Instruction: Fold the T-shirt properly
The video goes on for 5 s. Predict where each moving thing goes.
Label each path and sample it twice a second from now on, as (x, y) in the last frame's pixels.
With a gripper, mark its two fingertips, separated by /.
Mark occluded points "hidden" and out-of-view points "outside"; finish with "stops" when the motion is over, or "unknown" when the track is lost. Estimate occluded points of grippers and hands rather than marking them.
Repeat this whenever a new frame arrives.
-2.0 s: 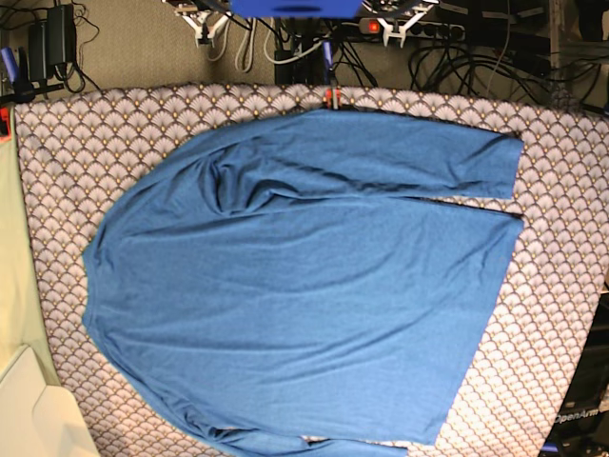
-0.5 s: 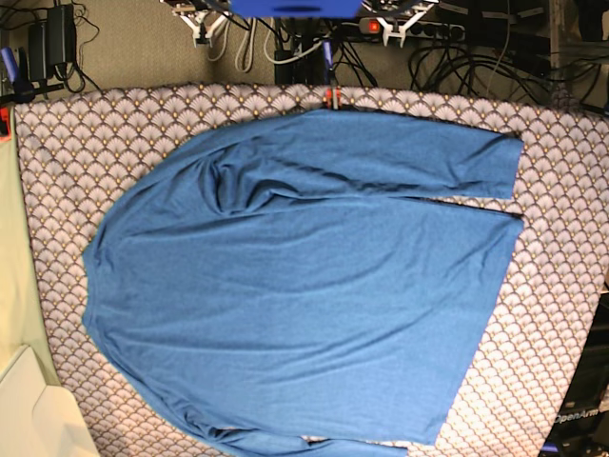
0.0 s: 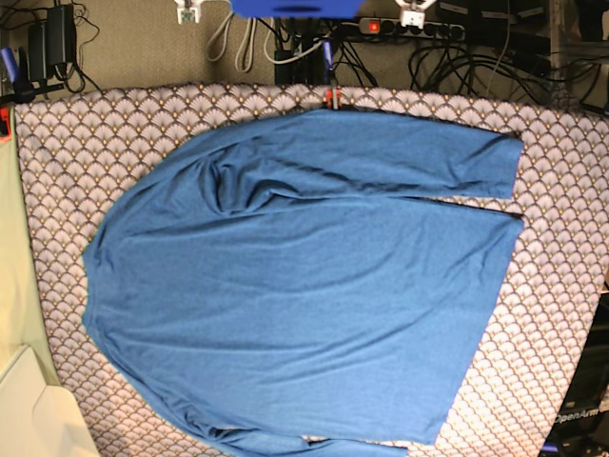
robot's left gripper: outside (437, 10)/(436, 10) (455, 66)/(454, 66) (511, 100)/(472, 98) (535, 114)/(504, 121) (536, 137)/(509, 149) (533, 142)/(508, 156) (515, 146)/(498, 155) (516, 150)/(500, 159) (509, 152)/(507, 153) (508, 151)/(507, 152)
robot's right gripper: outside (180, 8)/(178, 8) (158, 67)/(156, 67) (175, 114)/(148, 118) (173, 147)/(146, 152) (175, 146)/(148, 151) (175, 139)/(148, 144) (175, 138)/(148, 144) (175, 138)/(148, 144) (175, 143)/(148, 149) (179, 170)/(154, 174)

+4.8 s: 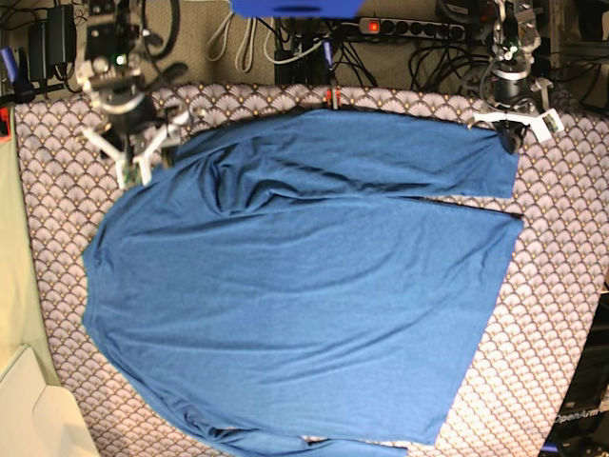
blue long-sleeved T-shirt: (301, 278) (301, 278) (301, 278) (301, 278) (301, 278) (301, 280) (300, 282) (294, 294) (290, 305) (289, 309) (288, 313)
robot's left gripper: (509, 152)/(508, 153) (509, 152)/(507, 152) (509, 152)/(508, 152) (509, 152)/(508, 152) (509, 152)/(508, 152) (509, 152)/(508, 153) (516, 169)/(514, 170) (521, 220)/(519, 220) (524, 248)/(523, 249) (528, 267)/(526, 267) (528, 279)/(527, 280)
robot's right gripper: (172, 166)/(146, 171) (184, 165)/(159, 168) (186, 153)/(161, 155) (193, 146)/(168, 149) (195, 155)/(172, 158) (185, 162)/(184, 163) (179, 176)/(177, 177) (177, 191)/(176, 191) (174, 233)/(172, 233) (181, 251)/(179, 251) (189, 259)/(187, 259)

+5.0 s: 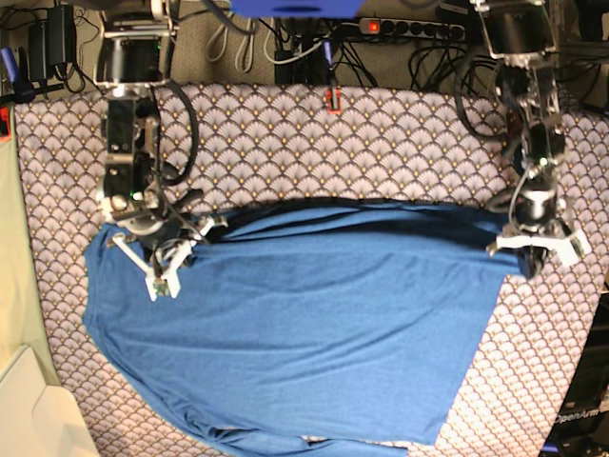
robot's left gripper: (528, 279)/(527, 280) (527, 276)/(525, 277) (538, 246)/(537, 247) (532, 249)/(531, 250) (501, 266)/(500, 267) (496, 270)/(495, 271) (496, 272)/(479, 281) (531, 243)/(515, 255) (530, 227)/(507, 243) (525, 226)/(503, 243) (520, 228)/(502, 243)
robot's right gripper: (189, 259)/(187, 259) (194, 259)/(193, 260) (195, 259)/(193, 260) (195, 258)/(193, 258) (195, 257)/(193, 257) (195, 255)/(193, 255) (195, 255)/(193, 255) (195, 247)/(194, 247) (204, 239)/(185, 242) (201, 245)/(182, 249) (194, 245)/(173, 249)

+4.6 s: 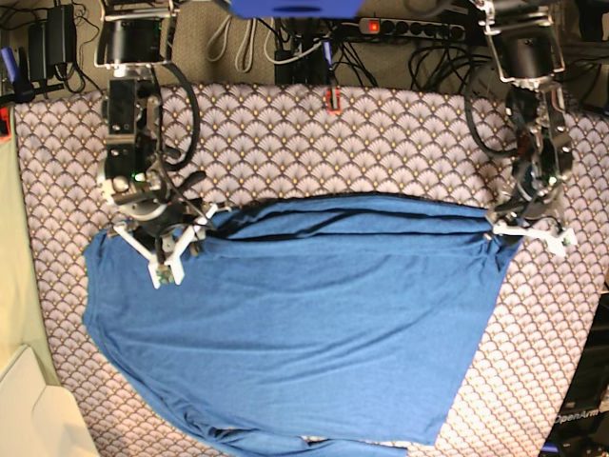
robot's left gripper: (521, 226)/(499, 243) (516, 229)/(507, 237) (511, 228)/(509, 230) (511, 225)/(509, 227) (524, 244)/(522, 245) (521, 246)/(519, 247) (521, 245)/(519, 247) (521, 245)/(519, 247) (522, 245)/(520, 247) (522, 240)/(520, 241) (527, 241)/(525, 242)
robot's right gripper: (201, 247)/(181, 250) (191, 247)/(170, 252) (190, 228)/(168, 233) (191, 216)/(172, 221) (193, 217)/(164, 223) (217, 216)/(186, 222) (220, 225)/(189, 231) (223, 221)/(194, 226) (209, 212)/(206, 212) (202, 206)/(198, 207) (199, 210)/(196, 210)

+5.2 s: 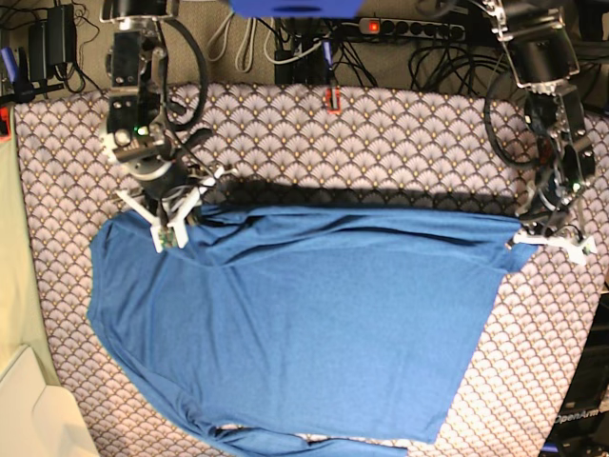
blue long-sleeved T-shirt: (291, 314) (287, 326) (282, 337) (282, 345) (282, 351) (279, 352) stops
robot's left gripper: (530, 241)/(528, 243) (533, 277)/(532, 278) (517, 300)/(515, 301) (510, 329)/(508, 331) (499, 349)/(497, 350) (502, 357)/(499, 358) (494, 337)/(492, 338) (484, 340)/(482, 342) (487, 341)/(481, 345) (492, 332)/(474, 344) (488, 335)/(470, 347)
robot's right gripper: (199, 218)/(195, 219) (196, 247)/(193, 248) (189, 266)/(186, 267) (193, 278)/(190, 279) (185, 298)/(182, 299) (191, 310)/(188, 311) (193, 311)/(190, 312) (192, 323)/(189, 324) (192, 335)/(189, 336) (201, 332)/(175, 336) (185, 309)/(159, 315)

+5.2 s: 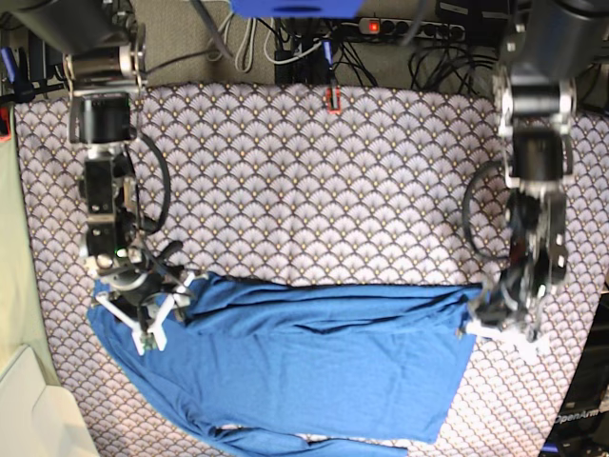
robot's left gripper: (486, 322)/(473, 329) (488, 277)/(487, 278) (476, 290)/(475, 291) (477, 317)/(476, 318) (488, 334)/(485, 335) (493, 297)/(466, 323) (485, 290)/(460, 318) (487, 298)/(463, 326) (477, 309)/(457, 332) (468, 310)/(457, 323) (484, 322)/(475, 336)
robot's right gripper: (184, 312)/(158, 318) (185, 308)/(158, 314) (184, 308)/(157, 315) (184, 308)/(157, 314) (173, 291)/(147, 298) (175, 293)/(149, 299) (174, 292)/(148, 299) (174, 292)/(148, 298) (174, 290)/(147, 296) (170, 285)/(144, 292) (170, 285)/(144, 292)

